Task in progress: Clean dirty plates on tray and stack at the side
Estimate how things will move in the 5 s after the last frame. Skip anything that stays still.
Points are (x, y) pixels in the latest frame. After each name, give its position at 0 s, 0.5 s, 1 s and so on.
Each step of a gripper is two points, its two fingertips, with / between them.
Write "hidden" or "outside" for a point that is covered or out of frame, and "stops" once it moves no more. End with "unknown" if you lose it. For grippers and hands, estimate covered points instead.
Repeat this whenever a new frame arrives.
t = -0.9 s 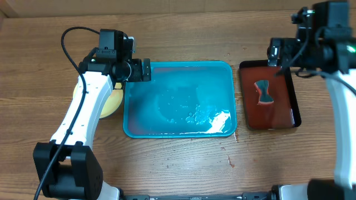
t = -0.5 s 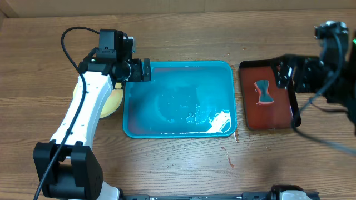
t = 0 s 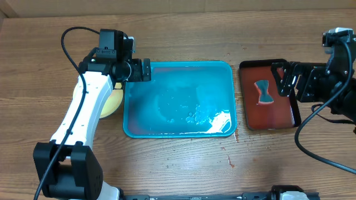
robot's left gripper: (123, 72)/(149, 71) (123, 72)/(149, 70) (123, 72)/(149, 70) (123, 72)/(149, 70) (123, 72)/(149, 70) (123, 72)/(149, 70) (119, 71)/(145, 70) (106, 98)/(135, 99) (103, 110)/(134, 114) (104, 115)/(134, 120) (104, 115)/(134, 120)
robot's right gripper: (272, 67)/(308, 66) (272, 81)/(309, 74) (260, 109)/(293, 101) (257, 113)/(287, 108) stops

